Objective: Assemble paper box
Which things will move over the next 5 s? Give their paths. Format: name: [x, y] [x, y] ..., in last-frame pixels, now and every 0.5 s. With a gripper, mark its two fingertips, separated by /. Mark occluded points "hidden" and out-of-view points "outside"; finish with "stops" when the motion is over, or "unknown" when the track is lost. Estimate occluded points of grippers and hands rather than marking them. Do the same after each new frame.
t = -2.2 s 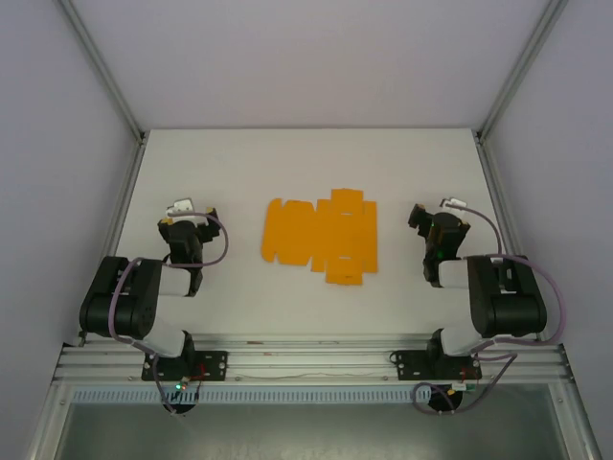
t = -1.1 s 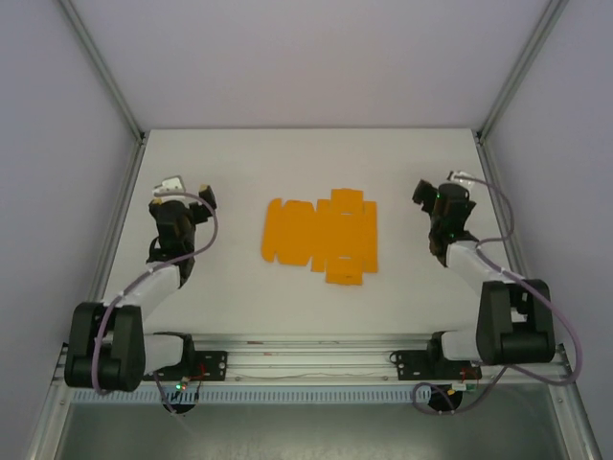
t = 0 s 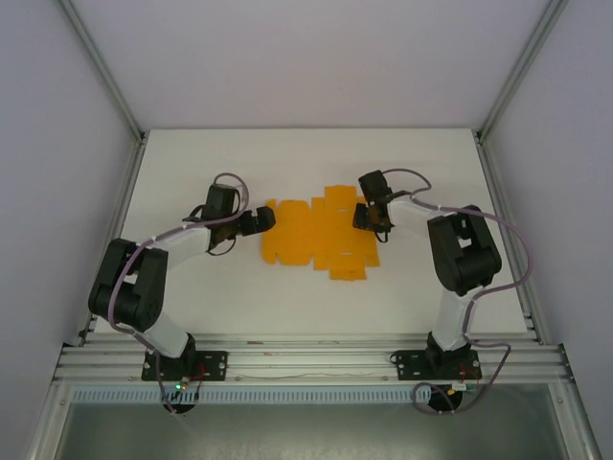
orange paper box blank: [322, 232] [322, 230] [321, 225] [320, 196] [317, 177] [318, 176] [311, 210] [305, 239] [309, 253] stops
robot's left gripper: [246, 221]/[273, 216] [266, 224]/[285, 219] [283, 208]/[284, 207] [280, 181]/[281, 181] [267, 169]/[267, 169] [265, 169]/[266, 169] [249, 178]/[261, 175] [208, 214]/[237, 202] [217, 205]/[246, 195] [269, 187]/[288, 183] [294, 202]/[305, 201]
robot's right gripper: [353, 222]/[364, 222] [352, 219]/[362, 219] [350, 220]/[362, 220] [373, 192]/[395, 194] [371, 193]/[378, 190] [370, 196]/[371, 195] [363, 200]/[363, 200] [342, 223]/[342, 223] [332, 228]/[332, 227] [330, 220]/[330, 220] [333, 216]/[333, 215]

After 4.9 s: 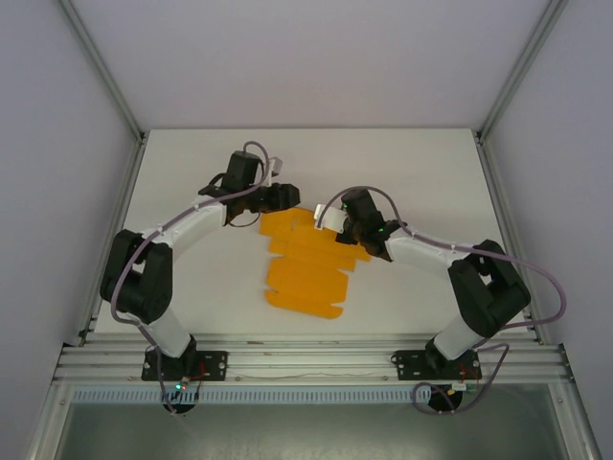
orange paper box blank: [310, 258] [310, 255] [310, 253] [309, 248] [308, 245] [306, 241] [309, 242] [306, 242] [304, 242] stops
robot's left gripper: [292, 198]/[302, 197] [304, 206]/[313, 204] [308, 207]/[316, 205] [300, 204]/[315, 201] [224, 220]/[252, 211] [242, 228]/[266, 221] [261, 225]/[282, 222] [255, 221]/[278, 220] [250, 211]/[266, 212] [269, 204]/[275, 204] [258, 209]/[280, 212]
robot's right gripper: [332, 217]/[332, 216] [333, 213]/[333, 213] [333, 213]/[333, 213] [332, 211]/[332, 210] [336, 206]/[336, 205] [336, 204]/[336, 204] [341, 204]/[341, 204] [339, 205]/[339, 205] [336, 211]/[336, 210] stops

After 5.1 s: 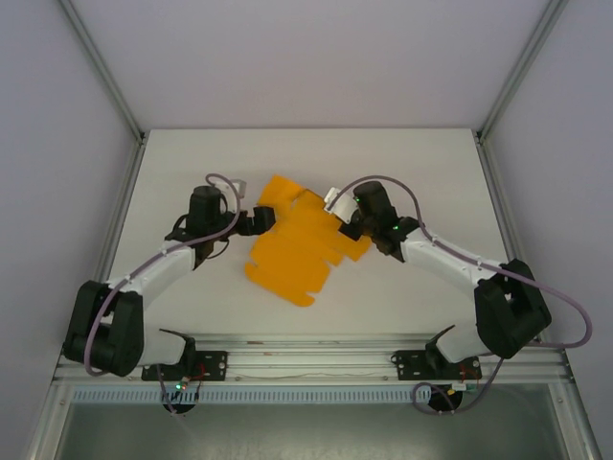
orange paper box blank: [301, 241] [305, 240] [305, 241] [305, 242] [312, 237] [318, 231] [317, 229] stops
robot's left gripper: [250, 209]/[275, 212] [245, 219]/[268, 220] [271, 226]/[283, 229] [284, 227]/[285, 227] [265, 215]/[288, 220] [232, 197]/[262, 197] [261, 180]/[282, 195] [281, 201]/[282, 202] [280, 196]/[281, 197] [283, 202]/[284, 202] [284, 199]/[285, 200]
robot's right gripper: [335, 209]/[336, 209] [337, 209]/[337, 209] [332, 214]/[332, 213] [333, 213]/[333, 213] [334, 205]/[334, 205] [330, 195]/[330, 195] [331, 195]/[331, 195] [332, 200]/[332, 199] [347, 204]/[347, 197] [342, 201]/[343, 197] [338, 202]/[338, 195]

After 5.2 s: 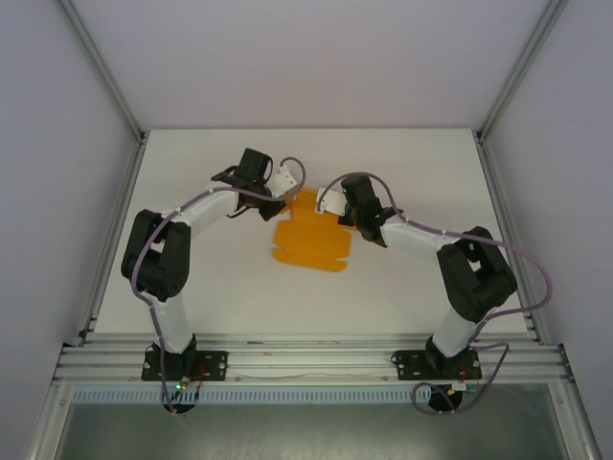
orange paper box blank: [313, 227] [316, 236] [318, 245] [318, 242] [317, 235] [316, 228] [319, 224] [320, 222] [318, 223] [318, 231] [318, 242]
robot's left gripper: [284, 201]/[285, 202] [259, 188]/[279, 208] [230, 183]/[259, 198] [221, 195]/[251, 200] [238, 204]/[262, 207] [278, 212]/[294, 218] [278, 216]/[293, 221] [288, 199]/[304, 205] [301, 192]/[302, 192] [301, 196]/[303, 197] [302, 209]/[304, 210]
robot's right gripper: [338, 196]/[338, 196] [342, 196]/[342, 195] [335, 199]/[335, 199] [340, 210]/[340, 209] [335, 197]/[335, 196] [334, 195]/[334, 195] [335, 192]/[335, 191] [335, 190]/[335, 190] [338, 189]/[338, 188] [332, 210]/[335, 190] [321, 192]/[321, 192]

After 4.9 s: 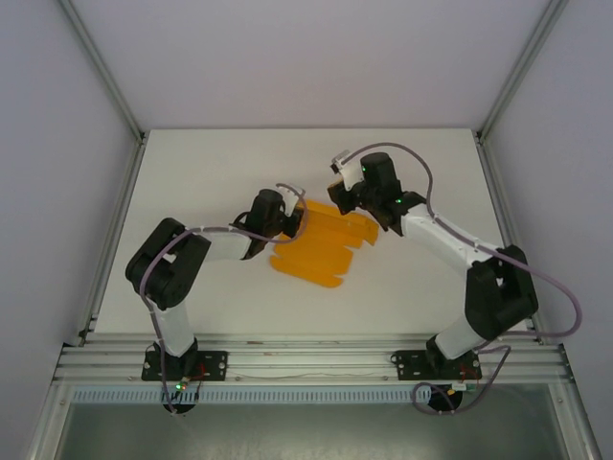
orange paper box blank: [319, 241] [318, 243] [318, 243] [319, 242] [319, 240] [320, 238] [318, 237] [316, 236] [314, 236] [310, 235] [305, 235]
robot's left gripper: [302, 208]/[303, 209] [303, 211]/[305, 212] [298, 217]/[305, 222] [303, 213]/[306, 214] [303, 210]/[305, 211] [294, 209]/[305, 211] [301, 203]/[303, 203] [297, 203]/[302, 204] [287, 206]/[300, 209] [301, 202]/[306, 204] [297, 204]/[298, 205]
robot's right gripper: [325, 188]/[326, 186] [306, 207]/[307, 206] [305, 208]/[305, 208] [306, 206]/[306, 206] [308, 201]/[308, 200] [307, 200]/[307, 200] [305, 200]/[306, 200] [305, 199]/[305, 199] [303, 201]/[303, 201] [302, 201]/[303, 201] [316, 206]/[335, 195]

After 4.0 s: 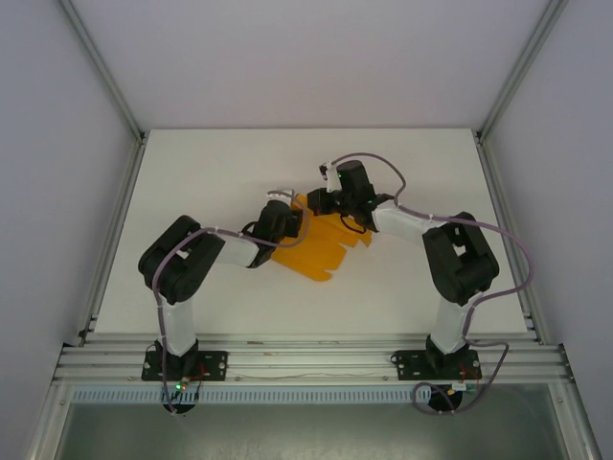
orange paper box blank: [314, 236] [310, 235] [305, 235] [301, 238] stops
robot's left gripper: [287, 206]/[300, 209] [300, 202]/[306, 204] [297, 204]/[299, 205] [286, 213]/[288, 213] [287, 213]/[289, 213] [281, 206]/[283, 206] [279, 206]/[283, 206] [276, 205]/[293, 207] [276, 209]/[286, 210] [282, 211]/[284, 211] [274, 207]/[276, 207]
robot's right gripper: [303, 201]/[303, 201] [302, 201]/[303, 201] [315, 206]/[333, 195] [335, 220]/[340, 198] [326, 207]/[326, 199] [323, 201]/[323, 200] [324, 202]/[324, 201] [324, 207]/[324, 206] [324, 207]/[324, 207] [322, 208]/[322, 207] [329, 232]/[339, 197]

